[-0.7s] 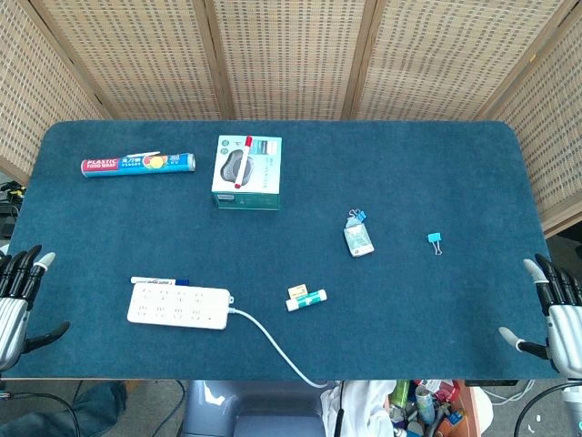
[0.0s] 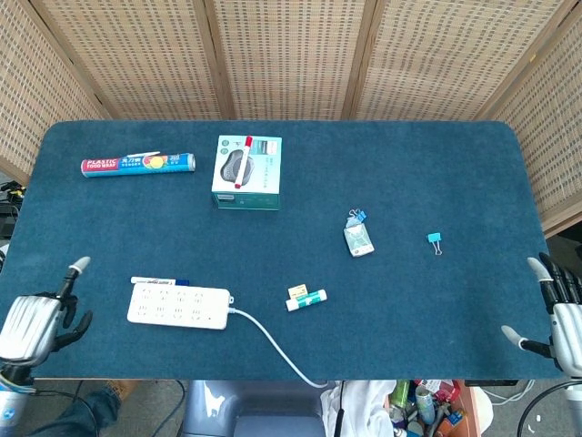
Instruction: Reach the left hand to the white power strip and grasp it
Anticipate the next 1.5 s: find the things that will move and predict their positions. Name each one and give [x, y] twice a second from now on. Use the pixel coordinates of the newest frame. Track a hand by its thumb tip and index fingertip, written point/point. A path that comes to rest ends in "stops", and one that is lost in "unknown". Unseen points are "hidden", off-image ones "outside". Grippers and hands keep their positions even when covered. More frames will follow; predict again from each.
left robot hand: [90, 312]/[87, 259] [165, 322]/[184, 299] [187, 325]/[206, 305] [191, 327]/[209, 307]

